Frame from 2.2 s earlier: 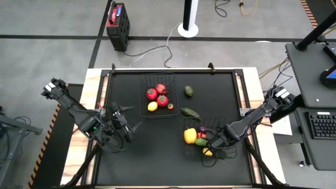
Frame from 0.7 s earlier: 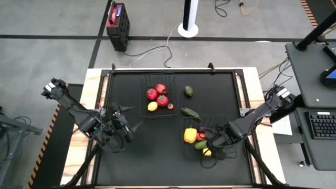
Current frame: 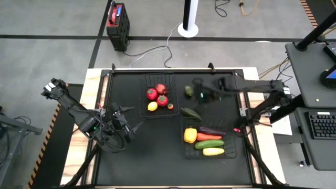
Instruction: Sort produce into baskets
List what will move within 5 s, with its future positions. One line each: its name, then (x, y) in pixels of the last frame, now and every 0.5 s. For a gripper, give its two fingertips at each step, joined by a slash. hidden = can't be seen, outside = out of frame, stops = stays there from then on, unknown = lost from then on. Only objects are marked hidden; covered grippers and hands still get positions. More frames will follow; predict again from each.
avocado: (188, 91) (188, 91) (188, 91) (188, 91) hidden hidden hidden hidden hidden (187, 83) (177, 82)
right gripper: (194, 108)/(191, 97) (192, 97)/(185, 88) (190, 98)/(182, 88) (189, 98)/(182, 88) (189, 99)/(182, 88) (189, 98)/(183, 88) (188, 98)/(183, 88) (188, 97)/(184, 87) (188, 95)/(185, 86) (187, 88)/(185, 79) (176, 88)/(174, 78)

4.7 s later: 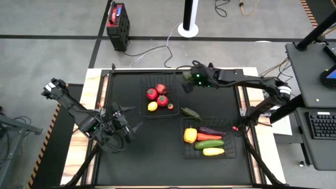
avocado: (187, 76) (170, 86) (165, 99) (166, 102) (169, 104) (167, 102) (164, 102) stops
right gripper: (186, 82)/(184, 72) (169, 91)/(168, 81) (165, 104)/(164, 94) (166, 107)/(164, 97) (169, 109)/(166, 99) (167, 107)/(165, 98) (165, 106)/(162, 97) stops

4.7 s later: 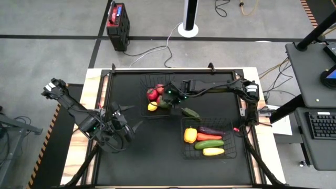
avocado: (164, 104) (165, 104) (165, 105) (165, 109) (164, 112) stops
right gripper: (165, 109)/(162, 99) (166, 109)/(163, 99) (168, 110)/(164, 99) (172, 110)/(168, 97) (177, 111)/(172, 96) (181, 113)/(176, 98) (185, 116)/(179, 102) (189, 119)/(183, 106) (192, 120)/(184, 108) stops

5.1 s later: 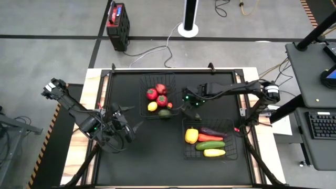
left gripper: (135, 107)/(143, 121) (146, 107)/(152, 124) (159, 97)/(162, 116) (173, 95)/(172, 114) (180, 99)/(176, 116) (183, 98)/(178, 115) (173, 89)/(169, 108) (156, 82)/(157, 99) (140, 74)/(144, 90) (127, 67)/(133, 84) (123, 64)/(130, 81)
right gripper: (192, 119)/(182, 107) (196, 116)/(187, 105) (200, 112)/(193, 99) (202, 110)/(194, 99) (203, 109)/(193, 101) (201, 110)/(191, 102) (200, 109)/(192, 96) (195, 112)/(188, 100) (191, 115)/(184, 104) (190, 118)/(183, 107) (189, 117)/(183, 107)

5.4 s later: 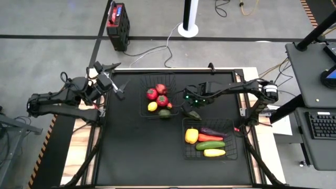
right gripper: (188, 117)/(185, 107) (187, 117)/(188, 108) (187, 117)/(188, 108) (186, 117)/(188, 109) (187, 116)/(188, 109) (187, 117)/(190, 111) (191, 118)/(192, 111) (194, 119)/(194, 112) (193, 118)/(194, 111) (192, 114)/(195, 110) (192, 112)/(198, 108)

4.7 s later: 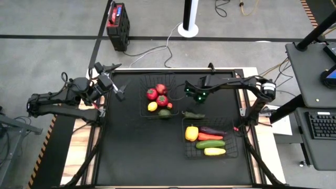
left gripper: (122, 64)/(131, 80) (122, 64)/(131, 80) (122, 64)/(131, 80) (122, 64)/(131, 80) (122, 64)/(131, 80) (119, 62)/(127, 80) (116, 61)/(123, 80) stops
right gripper: (192, 112)/(196, 109) (193, 111)/(198, 108) (192, 109)/(201, 108) (187, 96)/(201, 104) (187, 100)/(215, 100) (190, 98)/(219, 100) (190, 99)/(220, 102) (189, 99)/(219, 104) (188, 99)/(216, 105) (186, 99)/(213, 106) (185, 99)/(211, 106)

